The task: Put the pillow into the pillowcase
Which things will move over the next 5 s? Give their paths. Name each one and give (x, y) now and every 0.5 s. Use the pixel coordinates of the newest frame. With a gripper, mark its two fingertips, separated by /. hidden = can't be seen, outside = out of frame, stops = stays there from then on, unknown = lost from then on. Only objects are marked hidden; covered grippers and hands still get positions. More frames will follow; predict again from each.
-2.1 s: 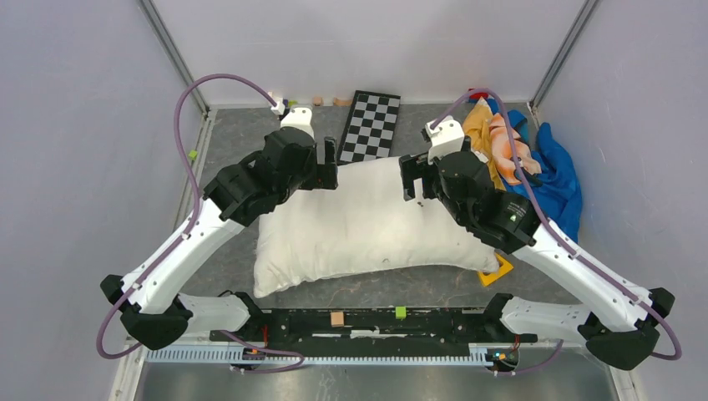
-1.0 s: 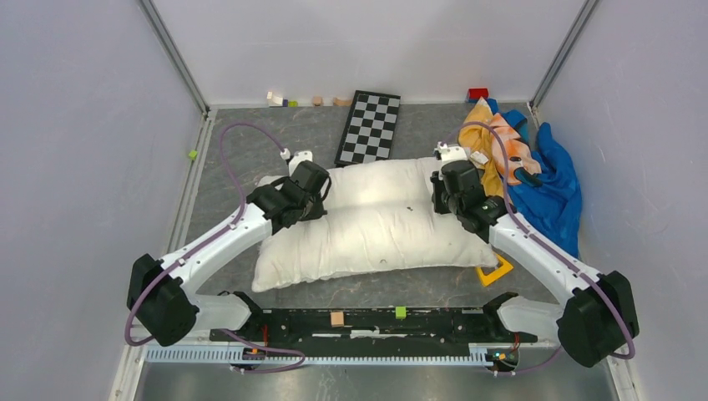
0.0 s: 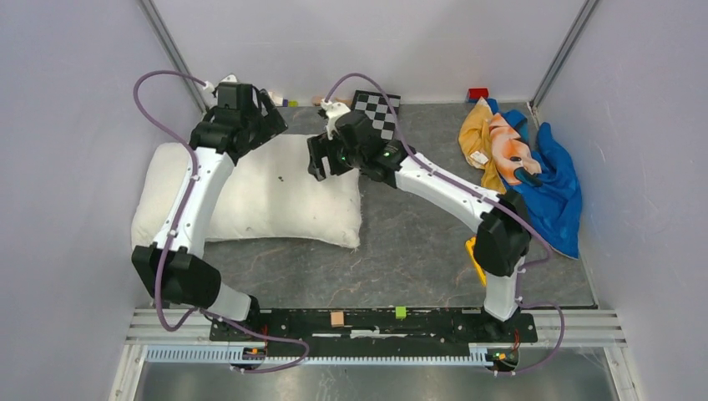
orange and blue pillowcase: (524, 168) (524, 170) (522, 172) (514, 170) (479, 153) (405, 125) (424, 143) (432, 142) (434, 144) (456, 133) (480, 124)
robot's left gripper: (257, 143)/(284, 126) (318, 190)/(348, 186) (328, 203)/(358, 203) (328, 205)/(357, 204) (330, 197)/(360, 196) (340, 185)/(368, 186) (377, 185)/(394, 187) (395, 196)/(414, 199) (415, 194)/(422, 195) (393, 132)/(393, 132) (388, 43)/(388, 43)
robot's right gripper: (312, 168)/(336, 157) (460, 157)/(491, 162) (487, 171)/(516, 179) (499, 162)/(500, 162) (489, 79)/(489, 79) (462, 44)/(462, 44) (444, 65)/(444, 65) (446, 65)/(446, 65) (450, 64)/(450, 64) (508, 49)/(508, 49) (609, 34)/(609, 34)

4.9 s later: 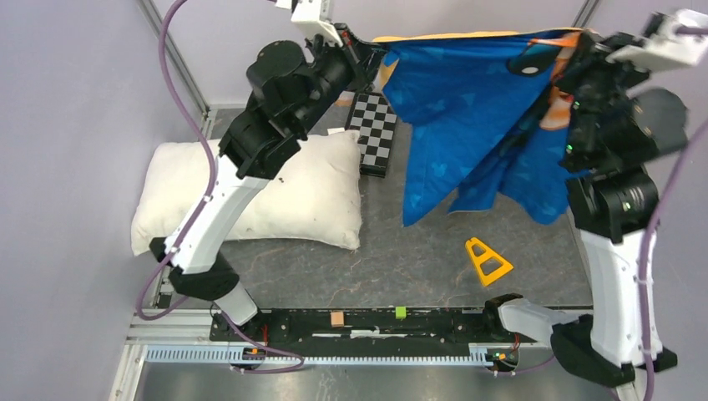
orange and blue pillowcase: (485, 116) (462, 158) (439, 199) (434, 209) (437, 217) (432, 224) (434, 227) (431, 217) (404, 131) (423, 125) (444, 121)
yellow plastic triangle: (487, 261) hidden hidden hidden hidden hidden hidden hidden (407, 260) (398, 257) (392, 255)
robot's left gripper: (386, 45)/(386, 45) (347, 82)/(347, 82) (303, 163)/(303, 163) (319, 157)/(319, 157) (332, 170)/(332, 170) (298, 254)/(298, 254) (297, 247)/(297, 247) (335, 160)/(335, 160) (355, 135)/(374, 128) (367, 190)/(380, 189) (385, 206)/(400, 209)
robot's right gripper: (589, 30)/(589, 30) (485, 132)/(485, 132) (444, 220)/(474, 220) (440, 217)/(467, 215) (396, 158)/(426, 142) (365, 180)/(382, 156) (355, 227)/(363, 201) (362, 206)/(362, 206) (428, 55)/(428, 55) (460, 46)/(460, 46) (487, 36)/(487, 36)

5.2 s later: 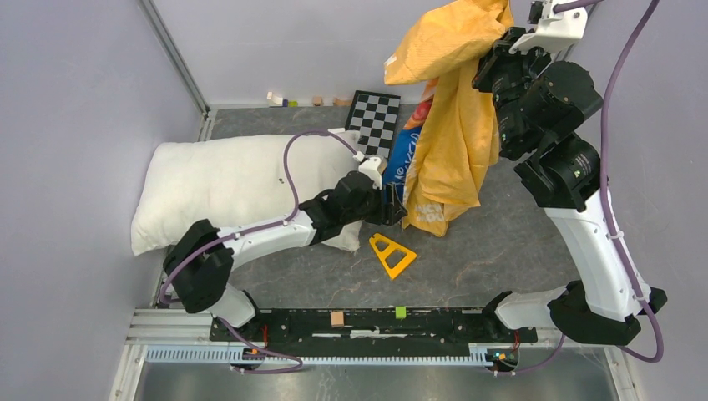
orange and blue pillowcase: (451, 120) (455, 120) (468, 145) (467, 185) (458, 218) (449, 229) (451, 227) stops
robot's left gripper: (391, 209)/(406, 212) (408, 196)/(408, 196) (363, 166)/(363, 166) (336, 141)/(336, 141) (395, 135)/(395, 135) (400, 134)/(400, 134) (377, 132)/(404, 130) (323, 162)/(353, 167) (331, 167)/(331, 167) (316, 149)/(316, 149) (303, 139)/(303, 139)
robot's right gripper: (488, 36)/(488, 36) (497, 37)/(497, 37) (567, 79)/(567, 79) (693, 128)/(693, 128) (536, 145)/(536, 145) (552, 174)/(553, 174) (495, 140)/(526, 150) (422, 162)/(452, 162) (403, 174)/(430, 172) (397, 172)/(418, 170) (400, 172)/(418, 171)

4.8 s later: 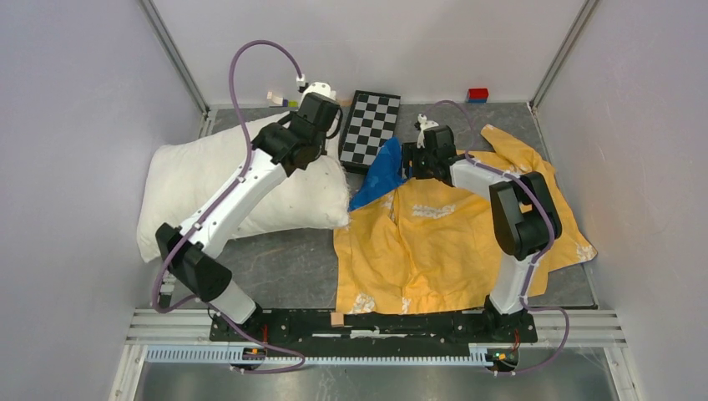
white pillow: (246, 181) (246, 179) (244, 184) (247, 196) (258, 205) (282, 214) (289, 219) (296, 223) (302, 225) (311, 216) (326, 206)
robot's left gripper: (308, 141)/(308, 141) (301, 142)/(301, 142) (300, 152)/(300, 152) (307, 172)/(307, 172) (323, 184)/(323, 184) (352, 190)/(352, 190) (361, 178)/(361, 178) (372, 195)/(372, 195) (386, 232)/(386, 232) (403, 204)/(403, 204) (419, 185)/(419, 185)
robot's right gripper: (400, 173)/(419, 172) (402, 175)/(413, 174) (392, 161)/(392, 161) (341, 126)/(345, 126) (373, 144)/(392, 143) (395, 207)/(412, 203) (398, 213)/(407, 210) (421, 198)/(421, 198) (430, 187)/(430, 187) (430, 186)/(430, 186) (431, 193)/(431, 193)

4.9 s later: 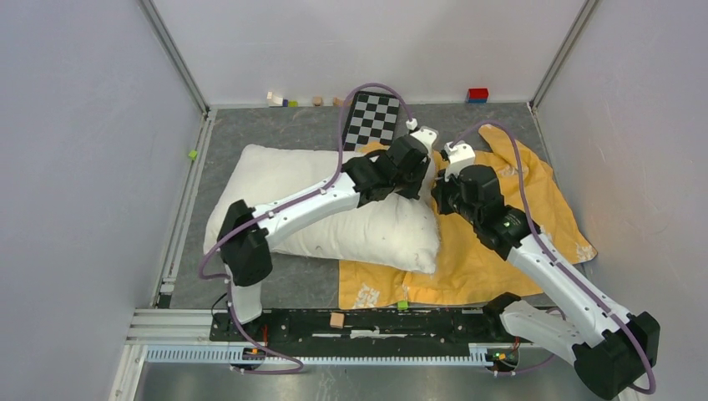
robot's left gripper: (418, 185)/(418, 185) (416, 185)/(431, 189) (401, 198)/(429, 213) (412, 217)/(412, 217) (411, 212)/(411, 212) (418, 187)/(418, 187) (432, 216)/(432, 216) (409, 214)/(424, 215) (382, 205)/(410, 209) (346, 151)/(377, 149) (363, 171)/(363, 171)
robot's right gripper: (432, 191)/(432, 191) (434, 198)/(434, 198) (436, 199)/(436, 199) (446, 206)/(458, 204) (442, 228)/(460, 226) (441, 227)/(441, 227) (433, 216)/(433, 216) (434, 214)/(448, 209) (423, 181)/(444, 175) (416, 151)/(440, 145) (428, 156)/(432, 155)

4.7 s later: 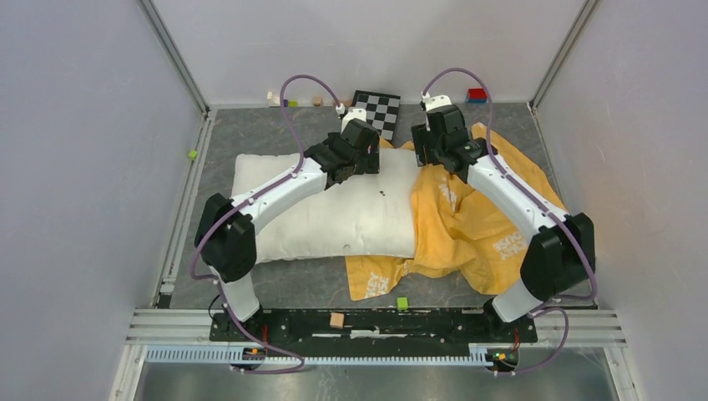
orange and blue pillowcase: (470, 216) (471, 216) (472, 215) (473, 215) (476, 206) (478, 197) (479, 192) (478, 192) stops
robot's left gripper: (347, 163)/(372, 163) (366, 174)/(366, 174) (377, 176)/(377, 176) (373, 164)/(373, 164) (373, 163)/(373, 163) (364, 148)/(364, 148) (351, 149)/(378, 146) (371, 193)/(398, 199) (383, 193)/(383, 193) (384, 186)/(384, 186) (389, 188)/(389, 188)
robot's right gripper: (423, 154)/(446, 149) (414, 147)/(414, 147) (385, 150)/(385, 150) (402, 170)/(423, 164) (419, 231)/(441, 226) (428, 200)/(442, 199) (434, 202)/(451, 200) (445, 219)/(453, 218) (408, 223)/(408, 223) (415, 241)/(415, 241) (401, 230)/(401, 230)

